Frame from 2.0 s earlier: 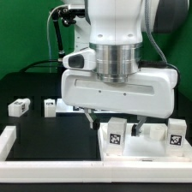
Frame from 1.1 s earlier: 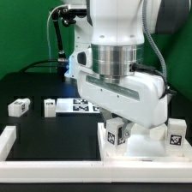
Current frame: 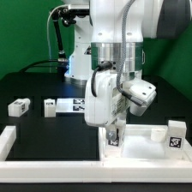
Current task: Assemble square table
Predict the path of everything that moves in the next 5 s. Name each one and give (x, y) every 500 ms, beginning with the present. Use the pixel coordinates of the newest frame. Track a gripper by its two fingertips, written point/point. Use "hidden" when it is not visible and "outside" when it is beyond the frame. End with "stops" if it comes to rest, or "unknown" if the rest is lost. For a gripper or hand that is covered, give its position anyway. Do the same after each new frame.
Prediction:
gripper: (119, 132)/(114, 137) (121, 124)/(113, 135) (140, 101)/(136, 110) (140, 102)/(137, 110) (156, 103)/(157, 115) (153, 106)/(155, 117) (145, 111)/(149, 123) (137, 121)/(143, 131) (127, 125)/(133, 136) (128, 126)/(133, 135) (130, 130)/(130, 131)

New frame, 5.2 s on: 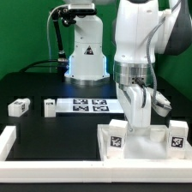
white square tabletop: (143, 146) (142, 146) (124, 143) (117, 139) (113, 136) (106, 132) (109, 133) (116, 135) (125, 137) (134, 138) (137, 140)
white table leg: (117, 140) (117, 140) (110, 138) (122, 135) (137, 129) (138, 119) (143, 116) (147, 115) (149, 114) (150, 114) (153, 115)
white table leg: (177, 140) (177, 140) (161, 132) (154, 121) (142, 112) (119, 105) (101, 106) (90, 108) (99, 110) (107, 112) (108, 114)
gripper: (130, 130)/(130, 131) (130, 130)/(130, 131) (106, 125)/(107, 126) (92, 126)/(93, 127) (76, 128)/(78, 128) (74, 129)/(76, 129) (73, 134)/(75, 134) (103, 138)/(104, 138) (107, 140)/(107, 139) (138, 149)/(138, 148) (145, 151)/(145, 150)

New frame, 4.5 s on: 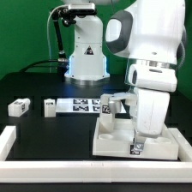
white square tabletop: (134, 138) (137, 140) (139, 142) (142, 144) stops
white table leg: (150, 114) (153, 115) (155, 117) (158, 118) stops
white table leg: (107, 112) (108, 114) (109, 116) (109, 118) stops
gripper: (138, 149)/(138, 148) (145, 151)/(145, 150) (150, 153)/(150, 152) (153, 158)/(145, 149) (153, 159)/(145, 148) (112, 129)/(108, 120) (99, 113)/(105, 108) (63, 103)/(80, 99) (55, 102)/(80, 100) (39, 99)/(67, 99) (41, 100)/(68, 99)

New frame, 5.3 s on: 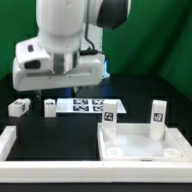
white table leg: (50, 108) (50, 108) (50, 108) (50, 108) (50, 108) (50, 108) (50, 108) (54, 96) (57, 91) (63, 86) (70, 81)
gripper: (45, 99)/(70, 96) (46, 100)/(72, 97) (40, 100)/(65, 98) (35, 102)/(59, 99) (38, 108)/(61, 106) (41, 108)/(59, 107) (45, 108)/(55, 107) (46, 104)/(57, 103) (49, 91)/(61, 90) (59, 78)/(72, 78) (60, 77)/(73, 77)

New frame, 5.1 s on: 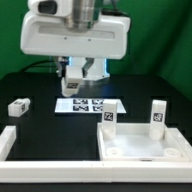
white table leg: (72, 81) (135, 97) (137, 100) (167, 111) (179, 120) (176, 126) (175, 130) (179, 133) (179, 134) (176, 135) (177, 136)
gripper: (65, 76)/(79, 77) (129, 90)/(144, 91) (129, 92)/(145, 93) (172, 107)/(188, 107) (171, 108)/(187, 108) (167, 117)/(182, 117) (167, 120)/(182, 120) (172, 125)/(187, 125) (171, 125)/(186, 125) (168, 127)/(183, 127) (163, 128)/(187, 128)

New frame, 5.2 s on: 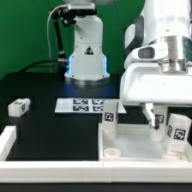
gripper: (160, 128)/(190, 128) (159, 128)/(190, 128) (154, 119)/(188, 120) (156, 123)/(190, 125) (161, 127)/outside (170, 127)/(186, 129) (166, 128)/(179, 131) (173, 126)/(178, 131) (168, 121)/outside (158, 122)/outside (162, 124)/(190, 129)

